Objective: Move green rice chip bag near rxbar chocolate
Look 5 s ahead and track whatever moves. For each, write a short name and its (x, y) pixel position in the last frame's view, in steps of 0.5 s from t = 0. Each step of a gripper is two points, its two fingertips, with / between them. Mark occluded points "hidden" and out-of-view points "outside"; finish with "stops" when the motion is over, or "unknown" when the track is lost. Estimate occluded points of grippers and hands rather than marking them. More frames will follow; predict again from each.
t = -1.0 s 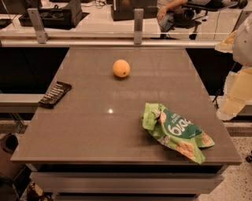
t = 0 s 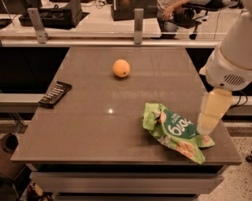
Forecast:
green rice chip bag: (176, 132) (177, 132) (175, 134) (173, 135) (172, 135) (172, 134) (171, 134) (167, 121) (159, 103) (135, 100) (111, 96)
robot gripper: (203, 132)/(202, 112) (198, 150)/(195, 127) (186, 161)/(183, 135) (175, 166)/(174, 140) (174, 160)/(173, 143) (172, 155)/(172, 146) (172, 153)/(172, 148) (169, 139)/(169, 134) (162, 122)/(162, 118) (139, 119)/(140, 115) (117, 115)/(118, 111)

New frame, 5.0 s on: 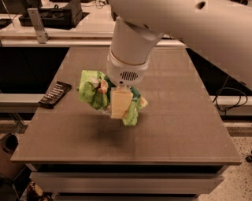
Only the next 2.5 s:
green rice chip bag: (111, 96) (85, 98) (64, 102) (52, 105) stops
robot gripper: (117, 115)/(118, 111) (93, 117)/(95, 113) (76, 120)/(78, 116) (66, 123)/(68, 118) stops

